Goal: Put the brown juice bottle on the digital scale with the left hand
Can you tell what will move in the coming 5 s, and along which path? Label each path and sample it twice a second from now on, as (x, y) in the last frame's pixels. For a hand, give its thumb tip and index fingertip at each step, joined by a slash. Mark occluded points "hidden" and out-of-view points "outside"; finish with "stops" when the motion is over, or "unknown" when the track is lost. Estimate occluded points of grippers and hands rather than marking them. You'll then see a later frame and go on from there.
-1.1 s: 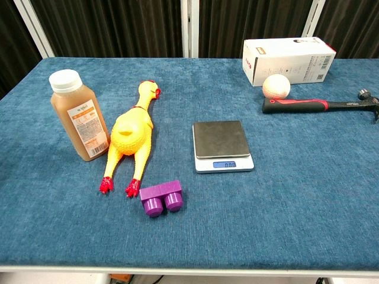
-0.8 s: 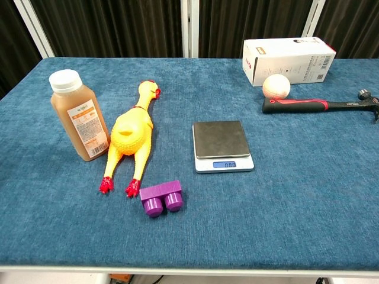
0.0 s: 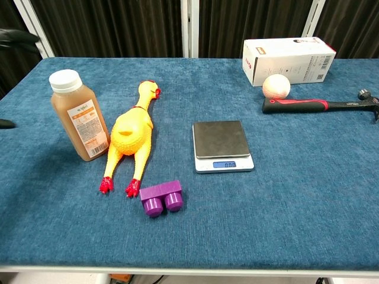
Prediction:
brown juice bottle with white cap: (81, 117) (81, 117) (81, 117) (79, 118) (81, 110) (109, 67) (174, 60) (204, 80) (210, 98) (214, 101) (217, 101)
yellow rubber chicken: (132, 135) (132, 135) (132, 135) (132, 135) (133, 135) (141, 133) (139, 135) stops
black and white robot hand: (14, 125)/(39, 39) (66, 135)/(89, 61) (76, 133)/(98, 75) (78, 131)/(91, 93) (80, 123)/(92, 85) (107, 80)/(121, 37) (172, 70)/(186, 24) (205, 91)/(213, 47) (210, 110)/(223, 67) (217, 113)/(229, 66) (214, 112)/(239, 57)

